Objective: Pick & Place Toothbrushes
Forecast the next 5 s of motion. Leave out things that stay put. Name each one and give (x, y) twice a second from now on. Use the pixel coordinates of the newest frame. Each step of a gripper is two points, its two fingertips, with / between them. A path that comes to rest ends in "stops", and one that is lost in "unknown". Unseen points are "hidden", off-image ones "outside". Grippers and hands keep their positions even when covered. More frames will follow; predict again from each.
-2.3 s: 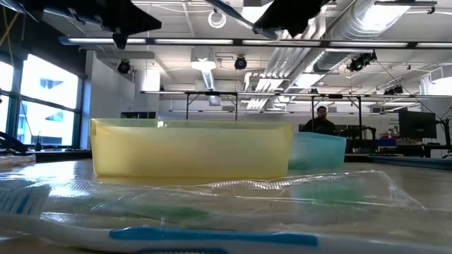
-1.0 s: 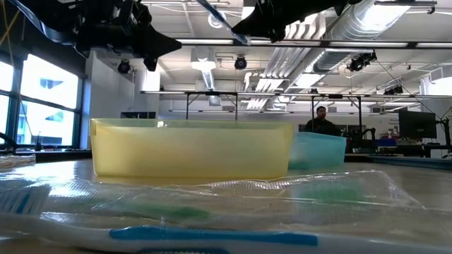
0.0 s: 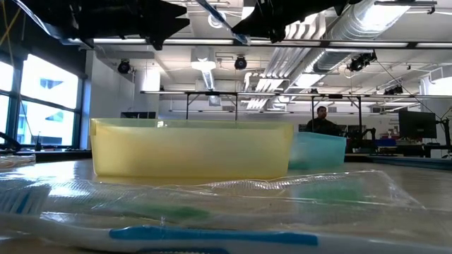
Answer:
blue and white wrapped toothbrush: (214, 13) (209, 18) (204, 23) (202, 22) (202, 23) (202, 24) (203, 26) stops
robot's left gripper: (189, 21)/(186, 11) (194, 20)/(192, 10) (195, 22)/(192, 12) (195, 23)/(192, 12) (195, 16)/(192, 4) (197, 20)/(195, 10) (197, 18)/(196, 14) stops
robot's right gripper: (233, 31)/(233, 32) (231, 40)/(231, 40) (224, 45)/(224, 45) stops

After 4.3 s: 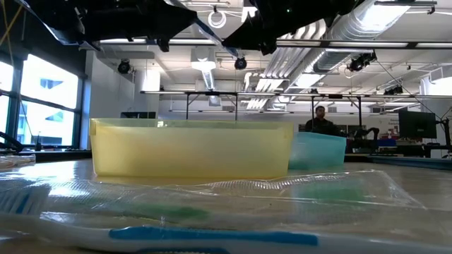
blue and white wrapped toothbrush: (203, 28) (202, 28) (202, 29) (205, 41) (214, 65) (215, 91) hidden hidden hidden hidden hidden
robot's left gripper: (197, 17)/(196, 15) (196, 17)/(196, 15) (197, 19)/(196, 18) (193, 30)/(193, 29) (201, 60)/(202, 59) (212, 89)/(213, 88) (210, 106)/(211, 105) (211, 113)/(215, 110) (208, 116)/(216, 111) (211, 115)/(218, 110) (215, 101)/(216, 101)
robot's right gripper: (224, 45)/(224, 45) (224, 44)/(224, 44) (223, 38)/(225, 43) (250, 45)/(258, 52) (262, 46)/(263, 57) (272, 40)/(272, 41) (269, 33)/(269, 34) (269, 33)/(269, 34) (269, 33)/(269, 34) (266, 32)/(266, 32) (273, 22)/(273, 23)

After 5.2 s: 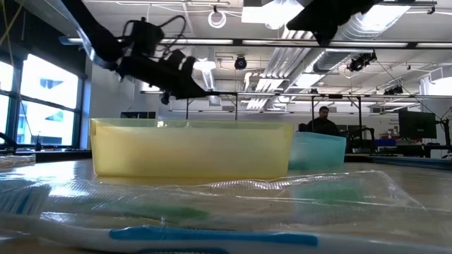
robot's left gripper: (205, 93)/(205, 93) (176, 67)/(176, 67) (149, 51)/(149, 51) (120, 31)/(120, 30) (94, 27)/(94, 27) (55, 2)/(55, 2) (35, 15)/(31, 14) outside outside outside outside
robot's right gripper: (288, 25)/(288, 25) (317, 8)/(317, 8) (323, 18)/(323, 18) (319, 27)/(318, 27) (311, 42)/(311, 42) (308, 54)/(308, 54) (305, 64)/(305, 64) stops

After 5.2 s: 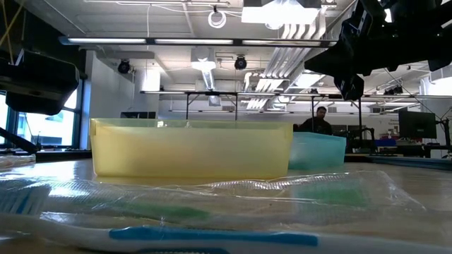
dark grey and white wrapped toothbrush: hidden hidden hidden hidden (140, 54) (142, 87) (143, 112) hidden hidden hidden hidden
robot's left gripper: outside outside (23, 65)/(19, 64) (127, 26)/(125, 25) (156, 55)/(155, 55) (159, 81)/(159, 81) (154, 112)/(154, 113) (152, 122)/(152, 122) (155, 135)/(154, 135) (156, 134)/(154, 136) (158, 132)/(157, 132)

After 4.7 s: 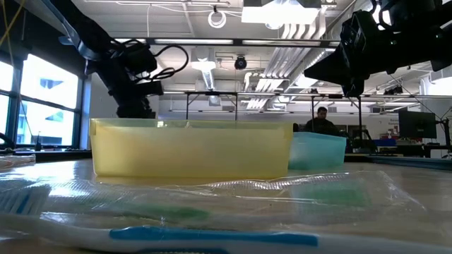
robot's left gripper: (155, 135)/(155, 136) (162, 120)/(162, 120) (166, 87)/(166, 87) (167, 51)/(166, 50) (157, 17)/(157, 17) (165, 21)/(165, 21) (169, 15)/(169, 15) (152, 15)/(152, 15) (144, 65)/(144, 65) (144, 83)/(131, 76) (152, 90)/(130, 78)

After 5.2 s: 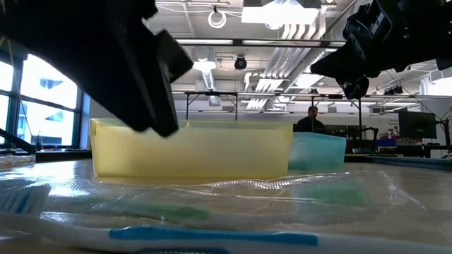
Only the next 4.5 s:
green and white wrapped toothbrush: (208, 205) (210, 206) (217, 208) (223, 200) (233, 186) (240, 177) (274, 135) (278, 84) (254, 90) (227, 100)
robot's left gripper: (168, 130)/(150, 125) (154, 168)/(130, 164) (149, 197)/(122, 197) (181, 193)/(167, 196) (207, 187)/(201, 186) (204, 186)/(203, 185) (227, 140)/(227, 140) (245, 80)/(245, 80) (244, 79)/(244, 79) (212, 107)/(212, 107)

